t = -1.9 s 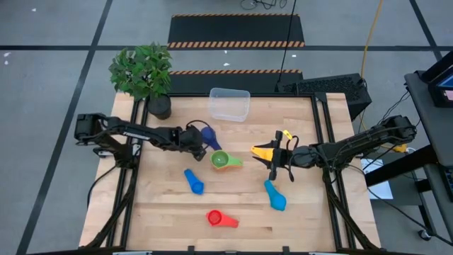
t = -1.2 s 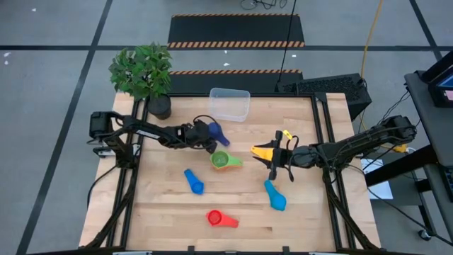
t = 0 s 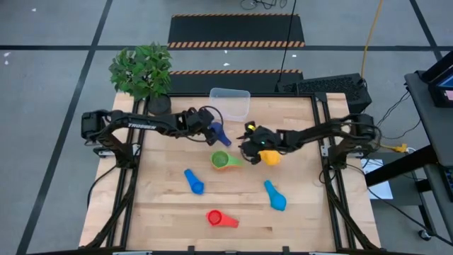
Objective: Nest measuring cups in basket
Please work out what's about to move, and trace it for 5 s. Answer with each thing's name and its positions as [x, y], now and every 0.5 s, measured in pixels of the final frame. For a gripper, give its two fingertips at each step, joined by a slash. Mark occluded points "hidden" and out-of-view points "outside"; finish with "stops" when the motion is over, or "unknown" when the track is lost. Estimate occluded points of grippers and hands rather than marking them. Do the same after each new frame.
dark blue measuring cup: [219, 133] [219, 133] [220, 133] [220, 134] [221, 135] [223, 131] [234, 125] [241, 130] [245, 142] [248, 152] [249, 157]
robot's left gripper: [208, 120]/[215, 128] [204, 118]/[211, 126] [205, 118]/[211, 126] [208, 122]/[214, 131] [208, 123]/[214, 131] [208, 121]/[214, 130] [206, 118]/[212, 129] [211, 130]/[216, 143] [216, 142]/[220, 156] [227, 149]/[228, 164] [232, 153]/[231, 168]
robot's right gripper: [238, 145]/[237, 138] [234, 145]/[231, 139] [233, 148]/[230, 142] [231, 147]/[229, 141] [231, 145]/[230, 142] [232, 138]/[232, 138] [241, 130]/[241, 130] [252, 139]/[252, 139] [261, 153]/[261, 153] [271, 160]/[271, 160] [275, 164]/[275, 164]

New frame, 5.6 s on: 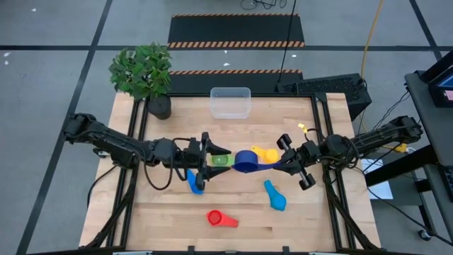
dark blue measuring cup: [250, 162] [249, 160] [248, 158] [247, 157] [247, 158] [246, 159] [242, 158] [238, 157] [233, 161] [227, 165] [222, 165]
robot's left gripper: [231, 153]/[231, 168] [231, 155]/[230, 170] [231, 157]/[230, 168] [231, 160]/[231, 165] [231, 160]/[231, 164] [231, 162]/[231, 162] [226, 165]/[226, 165] [221, 161]/[221, 161] [216, 165]/[216, 165] [213, 164]/[212, 165] [211, 165]/[211, 165]
robot's right gripper: [273, 165]/[273, 165] [269, 161]/[269, 161] [269, 161]/[269, 161] [269, 161]/[269, 161] [268, 161]/[268, 160] [268, 161]/[267, 159] [262, 164]/[262, 151] [262, 167]/[265, 161] [257, 168]/[258, 170] [247, 173]/[245, 176] [246, 173]/[245, 176]

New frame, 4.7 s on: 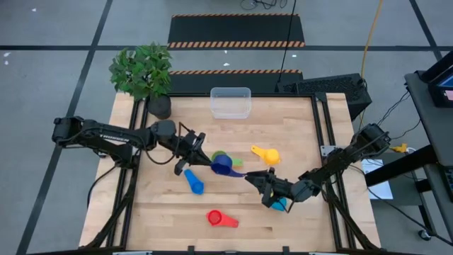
dark blue measuring cup: [224, 166] [219, 164] [214, 161] [217, 161] [219, 163] [219, 164] [220, 164] [222, 163] [223, 158] [221, 161] [223, 161]
robot's left gripper: [212, 165]/[212, 165] [209, 164]/[209, 164] [200, 159]/[200, 159] [205, 159]/[205, 160] [205, 162]/[204, 162] [205, 161]/[205, 161] [205, 161]/[205, 162] [208, 154]/[207, 157] [207, 142]/[204, 152] [201, 141]/[199, 152] [201, 139]/[200, 151]
robot's right gripper: [246, 172]/[244, 175] [246, 174]/[245, 177] [246, 173]/[244, 176] [239, 173]/[237, 177] [239, 171]/[236, 176] [239, 173]/[237, 178] [238, 172]/[236, 176] [237, 172]/[237, 172] [237, 165]/[237, 165] [235, 159]/[235, 159] [239, 160]/[239, 160]

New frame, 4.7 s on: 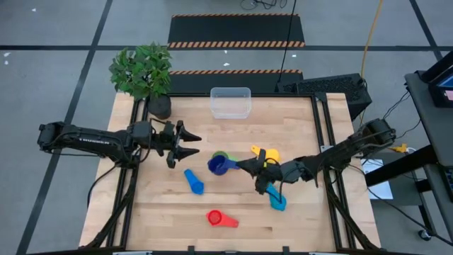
dark blue measuring cup: [221, 165] [224, 159] [223, 165] [219, 161] [220, 157] [221, 157] stops
robot's right gripper: [236, 162]/[236, 162] [241, 154]/[241, 154] [239, 158]/[239, 158] [232, 155]/[232, 155] [233, 150]/[233, 150] [233, 149]/[233, 149] [233, 150]/[233, 149] [234, 152]/[234, 150] [235, 155]/[234, 148] [238, 160]/[237, 152] [251, 159]/[250, 150]

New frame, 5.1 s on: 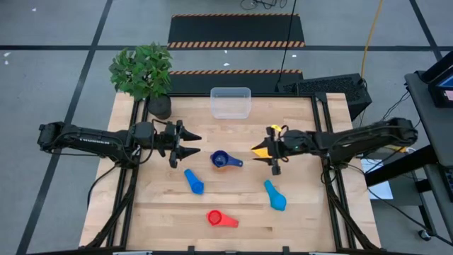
robot's left gripper: [202, 138]/[201, 150] [202, 138]/[201, 150] [201, 137]/[201, 148] [201, 136]/[201, 148] [201, 136]/[201, 148] [201, 136]/[201, 148] [201, 136]/[201, 148] [201, 136]/[201, 148] [201, 135]/[201, 147] [199, 131]/[201, 141] [211, 137]/[214, 149]
robot's right gripper: [253, 158]/[252, 150] [253, 152]/[254, 143] [247, 166]/[246, 155] [238, 171]/[238, 160] [237, 167]/[238, 157] [238, 167]/[238, 157] [238, 165]/[238, 155] [238, 161]/[239, 153] [238, 161]/[238, 153] [248, 160]/[249, 150] [260, 138]/[262, 128]

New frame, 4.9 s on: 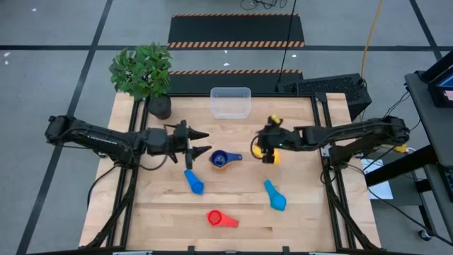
yellow measuring cup: [268, 155] [268, 155] [268, 155] [268, 155] [268, 156] [299, 179] [305, 191] stops
robot's right gripper: [254, 143]/[256, 133] [269, 142]/[272, 134] [257, 148]/[261, 138] [250, 152]/[255, 140] [252, 151]/[255, 142] [253, 142]/[254, 141] [265, 139]/[266, 138] [276, 144]/[276, 142] [290, 166]/[291, 163] [298, 177]/[298, 166] [304, 179]/[304, 169]

